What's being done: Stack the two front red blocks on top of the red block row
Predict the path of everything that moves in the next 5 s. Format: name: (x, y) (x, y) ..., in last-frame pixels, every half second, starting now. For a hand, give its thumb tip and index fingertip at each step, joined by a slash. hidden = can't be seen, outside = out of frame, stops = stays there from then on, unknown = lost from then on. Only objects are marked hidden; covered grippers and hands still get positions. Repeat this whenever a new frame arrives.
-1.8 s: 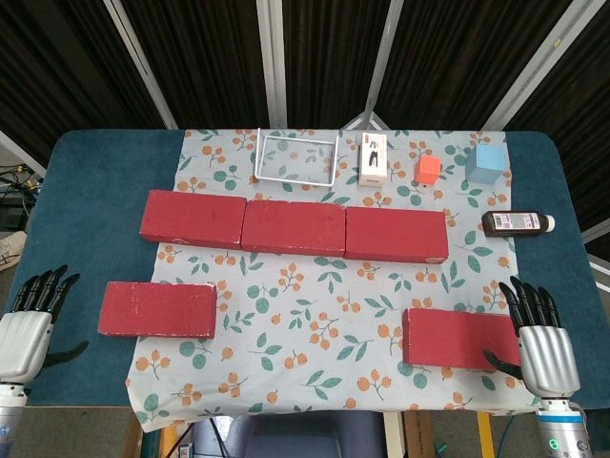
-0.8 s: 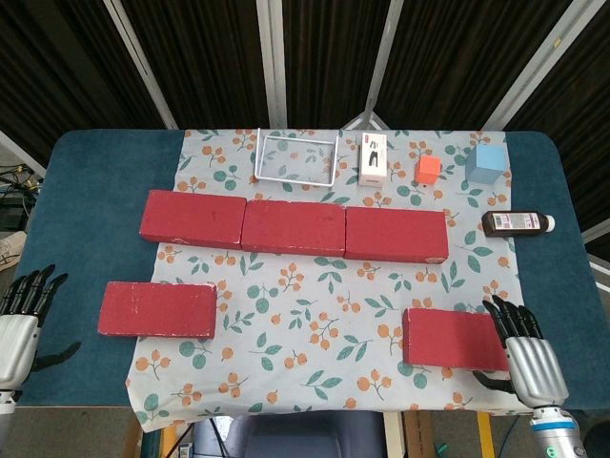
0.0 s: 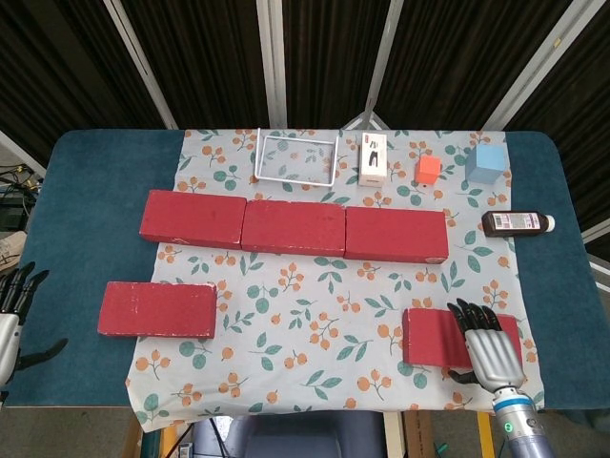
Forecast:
red rectangular block: (462, 340) (462, 338) (463, 337) (464, 337) (464, 338) (465, 332) (453, 297) (404, 250) (360, 222) (350, 219) (347, 218)
left robot hand: (67, 340)/(48, 272) (69, 339)/(50, 272) (71, 339)/(53, 272) (72, 339)/(56, 272) (73, 339)/(56, 272) (73, 340)/(57, 272) (72, 337)/(55, 270) (67, 333)/(48, 266) (62, 330)/(41, 263) (59, 330)/(37, 263) (56, 329)/(33, 264)
right robot hand: (449, 372)/(448, 304) (448, 369)/(449, 303) (450, 366)/(450, 302) (455, 366)/(453, 302) (456, 366)/(453, 305) (457, 361)/(453, 299) (446, 329)/(440, 263) (398, 281)/(391, 216) (354, 250)/(348, 187) (344, 247)/(340, 185) (341, 245)/(337, 185)

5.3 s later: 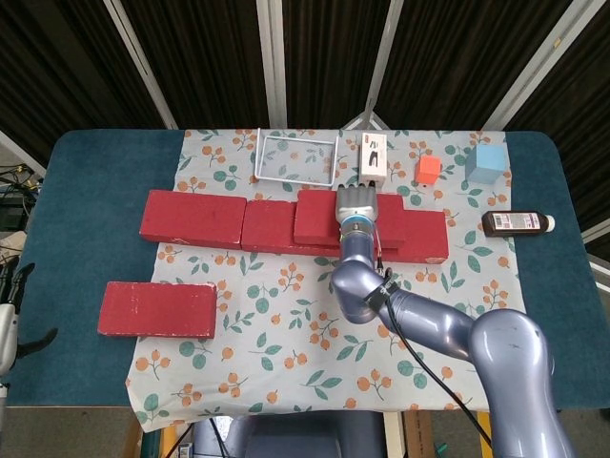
left robot hand: (56, 329)/(33, 264) (58, 330)/(36, 264) (57, 330)/(35, 264) (58, 330)/(36, 264) (59, 330)/(38, 264) (58, 329)/(37, 264) (58, 329)/(37, 264) (62, 330)/(42, 264) (67, 329)/(46, 263) (83, 338)/(66, 269) (92, 337)/(87, 264)
right robot hand: (344, 245)/(340, 186) (343, 247)/(339, 189) (340, 249)/(337, 191) (340, 249)/(336, 190) (340, 248)/(337, 189) (339, 249)/(335, 188) (341, 250)/(335, 187) (344, 254)/(336, 186) (405, 268)/(411, 195) (460, 328)/(477, 257) (482, 352)/(513, 285)

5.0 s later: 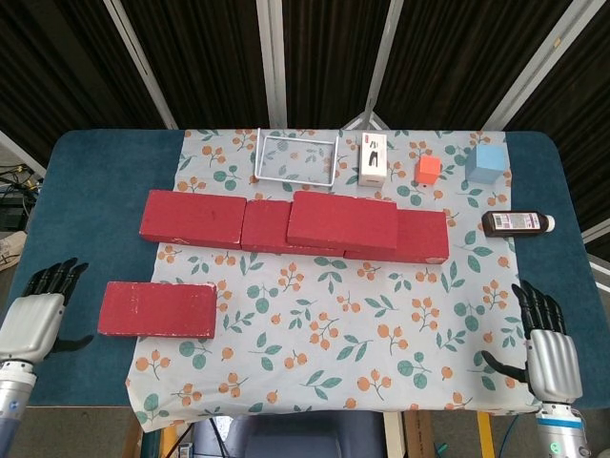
red rectangular block: (158, 309) (158, 309) (158, 309) (158, 309) (158, 309) (158, 309) (158, 306) (162, 284) (175, 225) (192, 196) (206, 199)
left robot hand: (92, 337)/(87, 264) (125, 330)/(133, 262) (142, 339)/(155, 276) (143, 341)/(156, 278) (147, 338)/(160, 278) (150, 337)/(165, 279) (151, 333)/(166, 278) (153, 312)/(170, 255) (164, 252)/(185, 194) (183, 221)/(201, 166) (196, 223)/(214, 170)
right robot hand: (482, 352)/(513, 285) (478, 353)/(507, 287) (479, 352)/(510, 285) (478, 353)/(509, 286) (478, 352)/(509, 287) (479, 352)/(510, 286) (479, 352)/(509, 287) (482, 352)/(514, 286) (492, 345)/(528, 281) stops

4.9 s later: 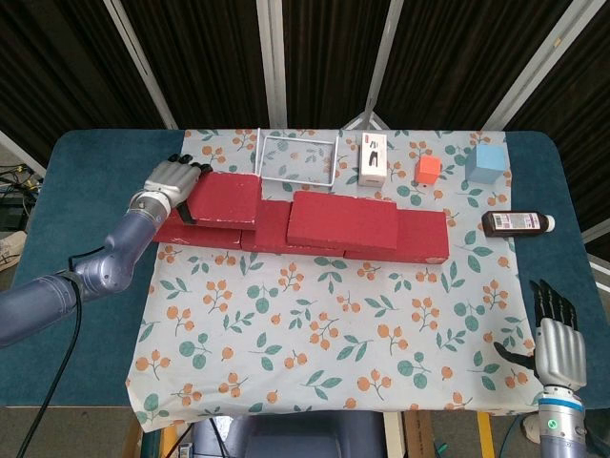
red rectangular block: (204, 198) (215, 203) (224, 206) (230, 208) (235, 210) (239, 211) stops
left robot hand: (193, 222)/(212, 169) (205, 224)/(224, 173) (213, 226)/(232, 176) (218, 228)/(238, 178) (224, 229)/(244, 179) (227, 230)/(247, 180) stops

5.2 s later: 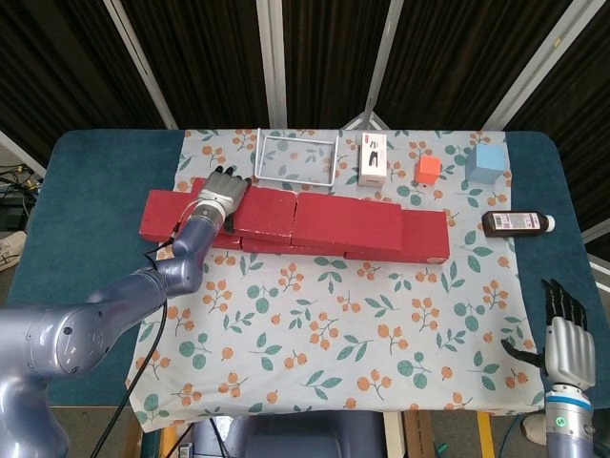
left robot hand: (233, 231)/(251, 181) (234, 232)/(252, 181) (232, 234)/(249, 183) (232, 235)/(249, 184) (234, 235)/(251, 184) (234, 235)/(251, 184) (234, 235)/(251, 182) (234, 235)/(251, 180) (216, 232)/(233, 175) (183, 241)/(202, 184) (147, 252)/(168, 197)

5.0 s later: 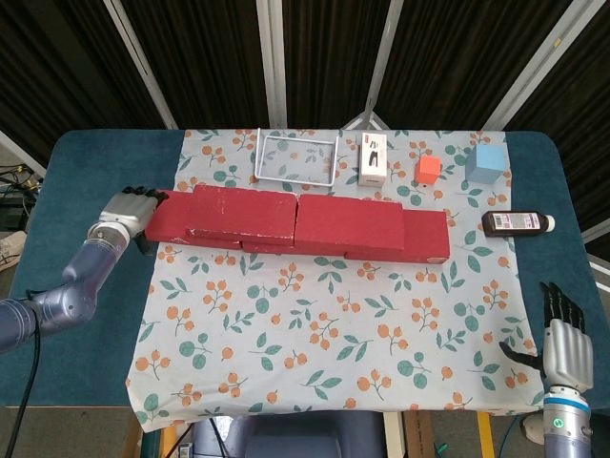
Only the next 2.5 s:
left robot hand: (147, 252)/(168, 197) (166, 259)/(186, 204) (171, 259)/(189, 205) (166, 259)/(184, 206) (139, 272)/(149, 216) (87, 323)/(75, 257)
right robot hand: (499, 343)/(540, 283) (501, 342)/(541, 282) (502, 343)/(543, 282) (502, 343)/(542, 282) (496, 342)/(533, 281) (486, 342)/(513, 277)

